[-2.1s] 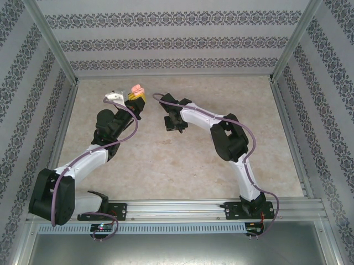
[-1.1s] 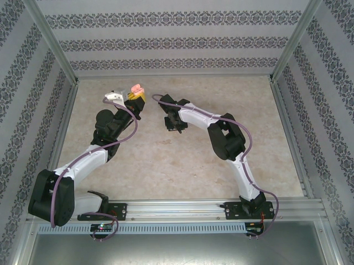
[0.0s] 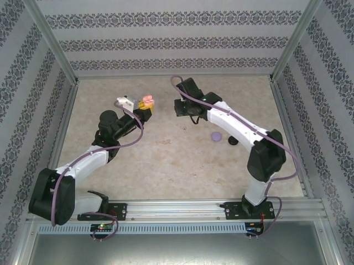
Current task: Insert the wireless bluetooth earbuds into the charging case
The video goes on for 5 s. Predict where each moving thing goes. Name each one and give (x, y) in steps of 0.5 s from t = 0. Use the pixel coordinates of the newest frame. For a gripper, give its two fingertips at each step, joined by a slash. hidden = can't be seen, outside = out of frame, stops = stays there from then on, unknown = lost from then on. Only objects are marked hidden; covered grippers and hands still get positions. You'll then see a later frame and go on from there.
pink charging case: (148, 101) (166, 111) (181, 105) (183, 104) (185, 104) (186, 103) (186, 100) (185, 98) stops
robot's left gripper: (150, 104)/(152, 105) (166, 113)/(168, 116) (182, 108)/(183, 111) (187, 108)/(188, 111) (187, 106)/(188, 109) (188, 105)/(189, 108) (189, 104)/(190, 107) (185, 99)/(186, 102) stops
robot's right gripper: (179, 108)/(182, 108) (189, 97)/(192, 97) (191, 99)/(194, 98) (188, 97)/(191, 96) (186, 101)/(188, 99) (188, 100)/(190, 99) (189, 99)/(191, 98) (194, 97)/(196, 96) (189, 95)/(190, 94) stops

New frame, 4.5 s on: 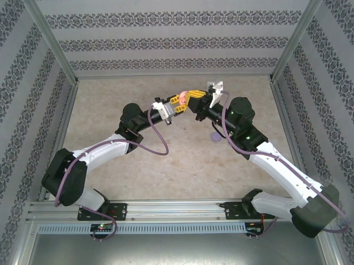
robot's right gripper: (187, 95)/(189, 94) (186, 94)/(188, 93) (186, 95)/(187, 94) (186, 96)/(187, 96) (188, 97)/(189, 97) (186, 99)/(187, 99) (186, 103)/(186, 103) (184, 105)/(191, 101) (182, 107)/(198, 100) (182, 117)/(199, 110) (205, 109)/(208, 108)

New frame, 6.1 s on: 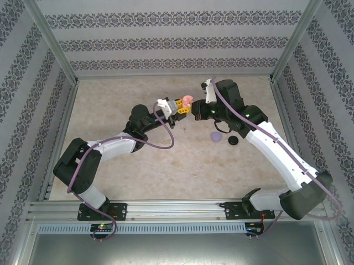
pink charging case: (188, 102) (179, 100) (167, 99) (157, 99) (159, 101) (159, 100) stops
first pink earbud: (190, 102) (181, 100) (169, 99) (159, 99) (161, 101) (161, 100) stops
robot's left gripper: (188, 104)/(190, 107) (188, 104)/(190, 107) (166, 101)/(168, 103) (158, 101)/(160, 104) (159, 103)/(161, 105) (160, 102)/(162, 104) stops
robot's right gripper: (192, 107)/(192, 107) (188, 107)/(188, 107) (199, 120)/(209, 121) (185, 126)/(197, 126) (175, 116)/(187, 116) (174, 120)/(186, 119) (175, 125)/(187, 124) (178, 127)/(190, 127) (180, 128)/(191, 128) (181, 129)/(189, 129) (181, 129)/(187, 129)

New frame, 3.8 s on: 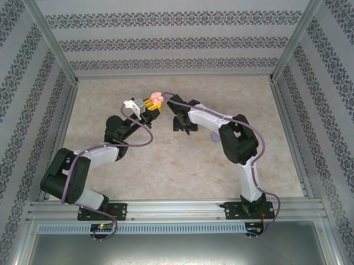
pink charging case: (157, 98) (157, 98) (157, 98) (157, 98) (158, 99) (163, 100) (170, 100) (175, 100) (174, 98) stops
first pink earbud: (160, 98) (160, 98) (160, 98) (160, 98) (161, 99) (165, 100) (173, 101) (177, 100) (177, 98) hidden hidden
robot's left gripper: (158, 100)/(160, 102) (158, 100)/(160, 102) (159, 100)/(161, 102) (158, 100)/(161, 102) (159, 101)/(161, 103) (162, 101)/(164, 104) (171, 101)/(173, 104) (176, 102)/(177, 105) (175, 100)/(177, 103) stops
robot's right gripper: (180, 128)/(191, 128) (182, 130)/(190, 130) (181, 129)/(188, 129) (182, 128)/(186, 128) (190, 128)/(192, 129) (194, 102)/(197, 103) (191, 87)/(194, 87) (180, 91)/(183, 91) (180, 93)/(181, 94) (177, 94)/(178, 94) (176, 95)/(177, 95)

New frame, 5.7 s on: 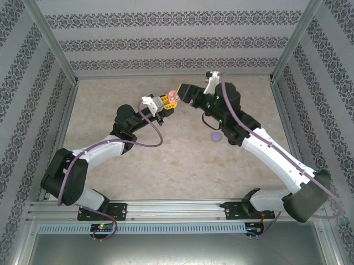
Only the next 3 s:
pink charging case: (174, 97) (177, 101) (182, 109) (189, 123) (205, 141) (215, 150) (215, 150)
robot's left gripper: (175, 99)/(177, 102) (178, 102)/(180, 105) (181, 105)/(182, 108) (191, 132)/(193, 132) (182, 134)/(196, 130) (135, 112)/(153, 112) (106, 129)/(126, 131)
robot's right gripper: (179, 87)/(189, 89) (175, 81)/(176, 82) (197, 102)/(197, 103) (218, 118)/(222, 120) (218, 114)/(232, 120) (230, 110)/(249, 118) (233, 120)/(253, 123)

